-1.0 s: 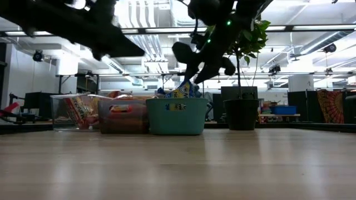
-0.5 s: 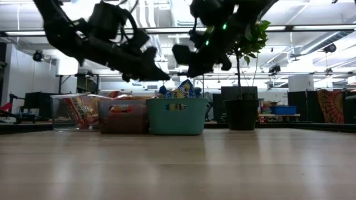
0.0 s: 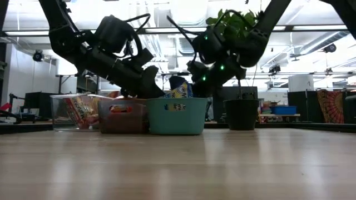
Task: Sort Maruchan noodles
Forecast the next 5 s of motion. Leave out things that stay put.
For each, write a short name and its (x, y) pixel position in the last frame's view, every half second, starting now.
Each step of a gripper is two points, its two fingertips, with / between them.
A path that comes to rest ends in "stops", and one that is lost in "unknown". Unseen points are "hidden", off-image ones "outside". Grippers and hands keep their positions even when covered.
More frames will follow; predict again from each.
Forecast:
robot's left gripper: (167, 100)/(167, 100) (166, 79)/(166, 79) (123, 39)/(123, 39) (89, 25)/(89, 25) (81, 25)/(81, 25) (82, 26)/(82, 26) stops
robot's right gripper: (183, 101)/(183, 101) (181, 87)/(181, 87) (201, 63)/(201, 63) (243, 48)/(243, 48) (265, 30)/(265, 30) (273, 15)/(273, 15) (281, 7)/(281, 7) (273, 34)/(273, 34) (272, 37)/(272, 37) stops

